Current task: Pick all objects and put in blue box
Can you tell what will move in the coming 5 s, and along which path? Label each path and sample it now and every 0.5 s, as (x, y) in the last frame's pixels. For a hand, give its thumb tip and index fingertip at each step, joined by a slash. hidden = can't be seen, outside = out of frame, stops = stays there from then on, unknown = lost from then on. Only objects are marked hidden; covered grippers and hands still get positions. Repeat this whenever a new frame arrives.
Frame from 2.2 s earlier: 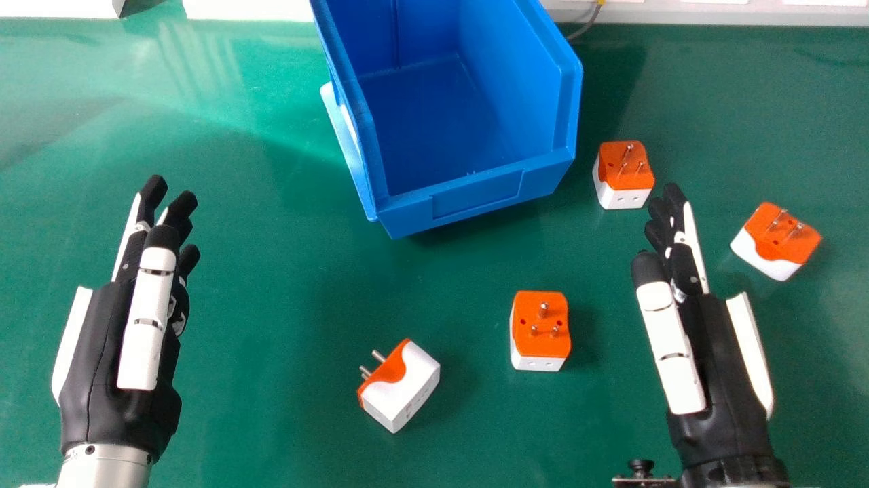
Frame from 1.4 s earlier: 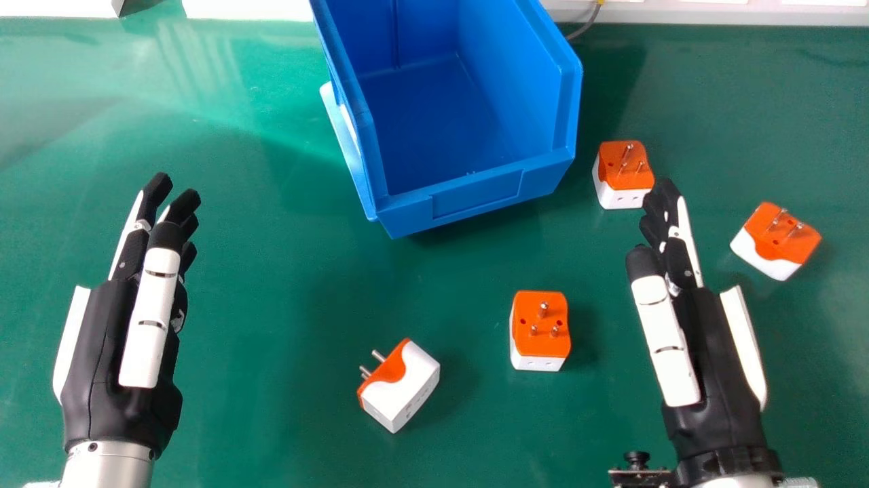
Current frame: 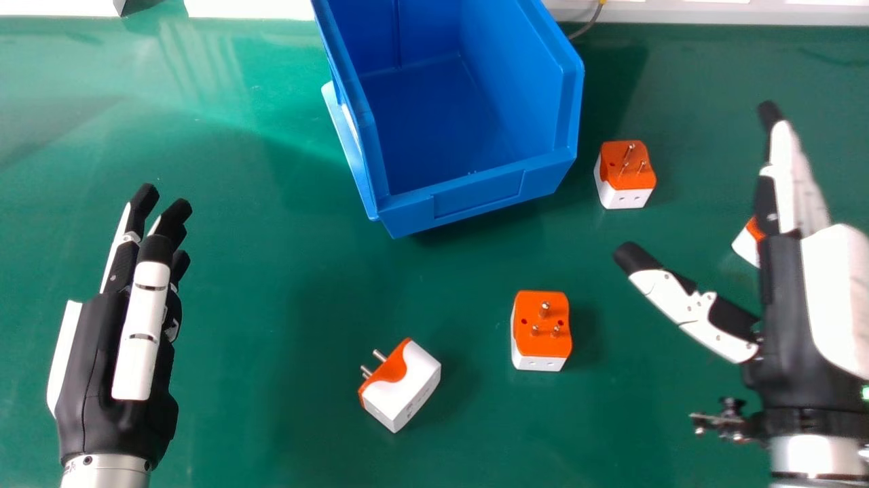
left robot hand: (157, 241)/(182, 206) (153, 242)/(178, 206) (148, 242)/(174, 205) (144, 243)/(171, 205) (144, 242)/(171, 204) (141, 241)/(166, 203) (139, 241)/(164, 203) (135, 243)/(162, 204) (132, 244)/(161, 204) (130, 248)/(161, 208) (129, 253)/(162, 213)
right robot hand: (623, 253)/(767, 108) (659, 267)/(783, 127) (695, 280)/(799, 145) (727, 292)/(814, 164) (739, 298)/(822, 181) (743, 288)/(823, 179) (746, 282)/(818, 182) (747, 283)/(815, 188) (748, 284)/(812, 195) (752, 281)/(814, 196) (758, 275)/(820, 194)

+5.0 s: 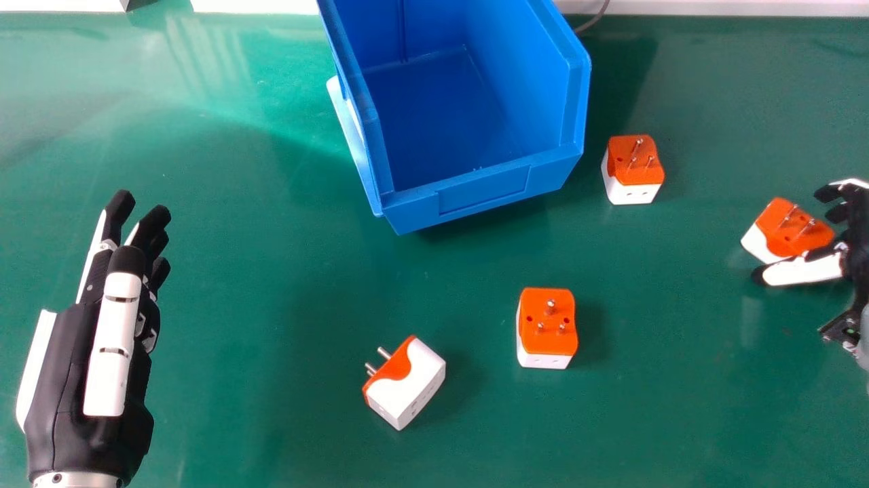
orange and white plug adapter: (786, 237) (785, 239) (782, 241) (779, 241) (779, 239) (782, 242) (786, 237) (785, 214) (728, 202) (653, 190) (577, 178)
right robot hand: (758, 275)/(820, 194) (760, 277)/(812, 197) (759, 278)/(802, 206) (759, 277)/(797, 213) (761, 275)/(796, 212) (766, 278)/(800, 213) (768, 275)/(804, 209) (764, 255)/(804, 186) (709, 248)/(745, 168) (640, 235)/(663, 148) (571, 222)/(581, 127)

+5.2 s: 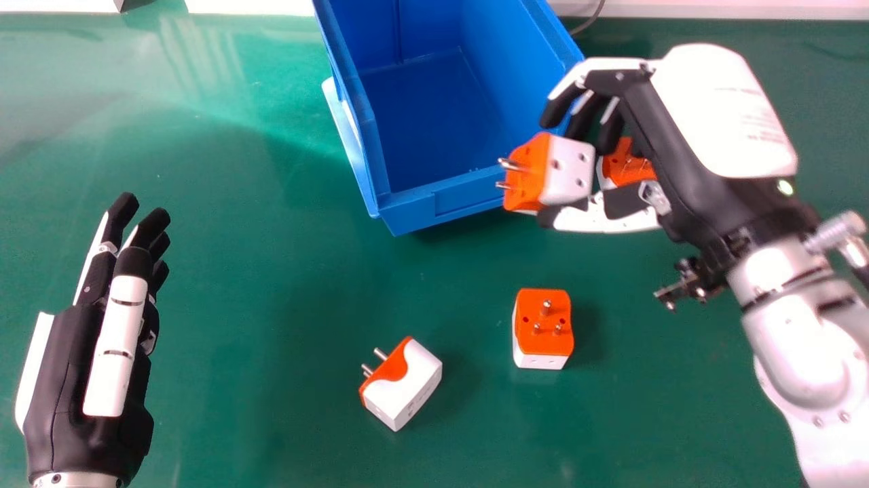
orange and white plug adapter: (547, 174) (488, 143) (460, 103) (464, 92) (464, 95) (435, 139) (415, 155) stops
left robot hand: (134, 253)/(162, 216) (134, 253)/(162, 216) (135, 256)/(165, 218) (137, 255)/(167, 217) (139, 254)/(171, 216) (143, 253)/(176, 215) (144, 256)/(179, 216) stops
right robot hand: (543, 217)/(549, 119) (481, 182)/(476, 84) (450, 142)/(445, 53) (451, 121)/(450, 42) (450, 119)/(451, 47) (434, 138)/(429, 71) (423, 147)/(416, 81) (423, 131)/(415, 63) (450, 135)/(426, 36) (487, 170)/(451, 20) (531, 227)/(540, 14)

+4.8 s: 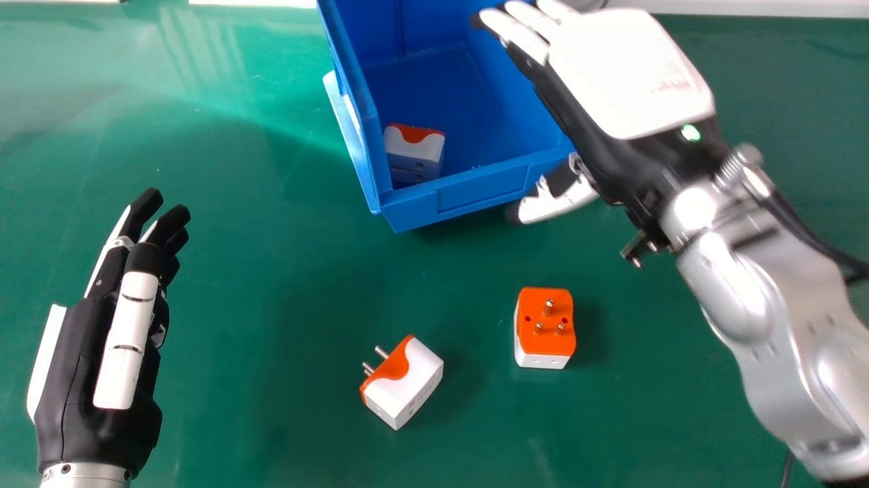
left robot hand: (145, 249)/(182, 213) (148, 252)/(185, 214) (148, 253)/(186, 216) (149, 249)/(185, 210) (148, 244)/(187, 205) (144, 243)/(180, 203) (145, 246)/(178, 206) (143, 251)/(175, 210) (139, 253)/(171, 213) (134, 256)/(168, 216) (127, 259)/(161, 217)
right robot hand: (513, 214)/(478, 20) (557, 247)/(634, 5) (606, 235)/(713, 20) (607, 239)/(678, 61) (599, 232)/(637, 91) (612, 223)/(644, 98) (624, 224)/(650, 112) (622, 225)/(646, 116) (612, 225)/(634, 118) (613, 229)/(629, 127) (621, 232)/(633, 141)

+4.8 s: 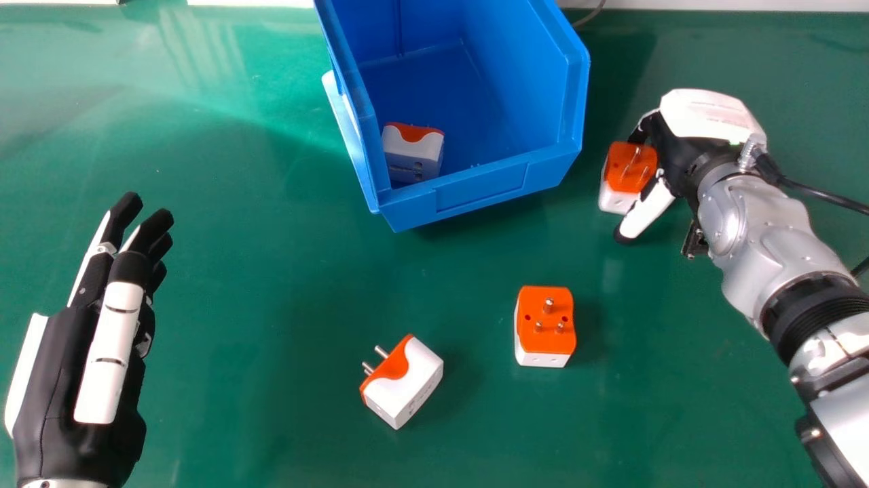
orange and white plug adapter: (629, 179) (628, 182) (627, 186) (627, 186) (631, 171) (635, 157) (622, 173) (593, 194) (547, 182) (496, 146) (444, 111)
left robot hand: (130, 258)/(164, 216) (123, 261)/(157, 218) (116, 264)/(149, 221) (111, 266)/(144, 223) (117, 263)/(149, 221) (122, 260)/(155, 219) (126, 256)/(160, 216) (134, 249)/(168, 209) (141, 245)/(175, 205) (144, 243)/(179, 204) (147, 241)/(183, 203)
right robot hand: (622, 235)/(634, 140) (619, 228)/(631, 143) (616, 221)/(627, 145) (615, 214)/(625, 145) (619, 204)/(629, 130) (622, 194)/(632, 115) (610, 216)/(619, 127) (584, 242)/(587, 141) (543, 233)/(538, 126) (494, 195)/(483, 92) (445, 156)/(429, 58)

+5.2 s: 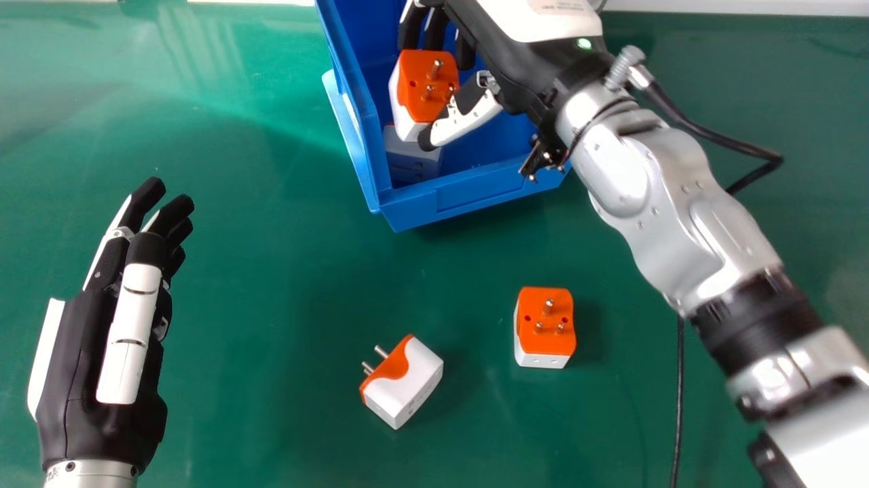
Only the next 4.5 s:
orange and white plug adapter: (424, 96) (452, 111) (464, 114) (467, 118) (466, 108) (464, 94) (464, 93) (463, 92) (458, 95) (456, 98)
left robot hand: (148, 240)/(185, 202) (142, 244)/(179, 205) (136, 250)/(172, 210) (130, 253)/(165, 213) (130, 252)/(165, 212) (132, 251)/(167, 210) (138, 247)/(176, 209) (142, 250)/(180, 212) stops
right robot hand: (425, 141)/(407, 45) (450, 149)/(436, 68) (459, 148)/(450, 73) (462, 153)/(453, 77) (463, 160)/(451, 67) (463, 167)/(448, 53) (454, 153)/(443, 18) (451, 130)/(452, 2) (491, 184)/(477, 16) (499, 296)/(511, 105)

